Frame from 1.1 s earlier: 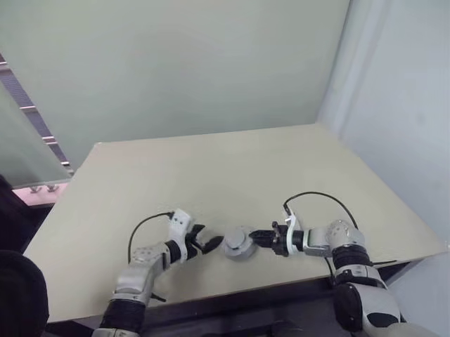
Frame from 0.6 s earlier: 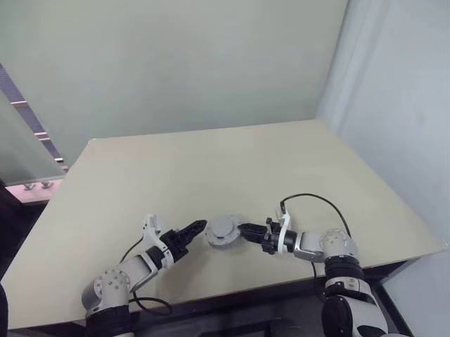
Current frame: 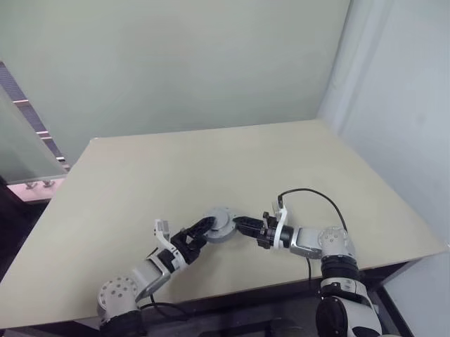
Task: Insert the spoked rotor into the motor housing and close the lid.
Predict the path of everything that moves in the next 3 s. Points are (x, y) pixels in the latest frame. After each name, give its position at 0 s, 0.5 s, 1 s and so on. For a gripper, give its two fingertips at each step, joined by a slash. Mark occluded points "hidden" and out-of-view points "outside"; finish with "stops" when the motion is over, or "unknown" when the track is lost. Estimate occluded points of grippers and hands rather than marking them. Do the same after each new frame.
gray round motor housing: (219, 224) (219, 222) (217, 220) (193, 217) (159, 213) (155, 218) (150, 222)
left gripper: (214, 218)/(210, 228) (219, 214)/(215, 222) (217, 212)/(213, 220) (194, 209)/(193, 217) (158, 205)/(164, 211) (139, 205)/(156, 207) (120, 206)/(149, 204)
right gripper: (233, 219)/(236, 225) (234, 219)/(236, 226) (234, 214)/(238, 221) (237, 216)/(234, 227) (242, 222)/(227, 243) (244, 220)/(230, 241) (247, 218)/(232, 239)

